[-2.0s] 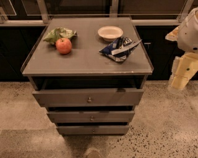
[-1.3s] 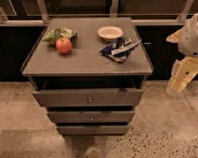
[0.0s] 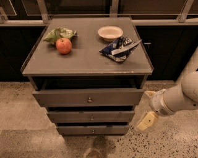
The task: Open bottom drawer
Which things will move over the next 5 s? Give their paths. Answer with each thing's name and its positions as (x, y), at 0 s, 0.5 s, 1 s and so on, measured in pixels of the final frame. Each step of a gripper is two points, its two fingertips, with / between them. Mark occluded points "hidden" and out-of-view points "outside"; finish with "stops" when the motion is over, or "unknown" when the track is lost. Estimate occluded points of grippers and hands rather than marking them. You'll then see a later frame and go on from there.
robot gripper with yellow fingers: (138, 129)/(145, 92) (133, 138)/(144, 105) (128, 148)/(142, 118) (126, 143)/(142, 117) (126, 143)/(143, 117) (122, 146)/(138, 123) (117, 147)/(129, 130) (119, 141)/(123, 134) (119, 139)/(120, 136) (115, 139)/(116, 137) (113, 140)/(114, 137)

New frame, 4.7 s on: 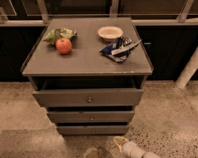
robot gripper with yellow fingers: (114, 139)/(115, 137) (113, 140)/(114, 138) (110, 137)/(112, 134) (109, 132)/(110, 130) (109, 130)/(110, 128) (109, 129)/(111, 127) (111, 126)/(113, 123) (110, 125)/(111, 123) (109, 124)/(111, 122) (110, 123)/(112, 121) (111, 123)/(113, 121)

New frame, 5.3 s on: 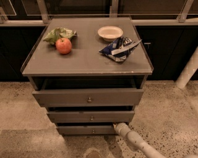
grey drawer with metal knob: (93, 120) (93, 120) (93, 121) (92, 122) (92, 123) (92, 125) (92, 125) (92, 127) (92, 130) (92, 132) (92, 134)
robot gripper with yellow fingers: (112, 123)/(114, 121) (112, 123)/(113, 122) (111, 124)/(112, 122) (111, 125)/(112, 123) (111, 126)/(112, 124) (111, 127)/(112, 125) (111, 127)/(112, 126) (111, 129)/(112, 127) (111, 131)/(112, 129) (110, 134)/(112, 132) (110, 135)/(111, 133)

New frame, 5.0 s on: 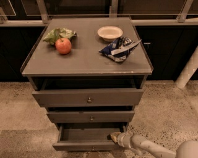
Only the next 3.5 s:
grey drawer with metal knob: (92, 134) (92, 136) (92, 137) (92, 138) stops
robot gripper with yellow fingers: (110, 135)/(111, 133) (109, 138)/(111, 136) (109, 140)/(110, 138) (109, 142)/(110, 140) (108, 145)/(110, 142) (110, 139)/(112, 137) stops

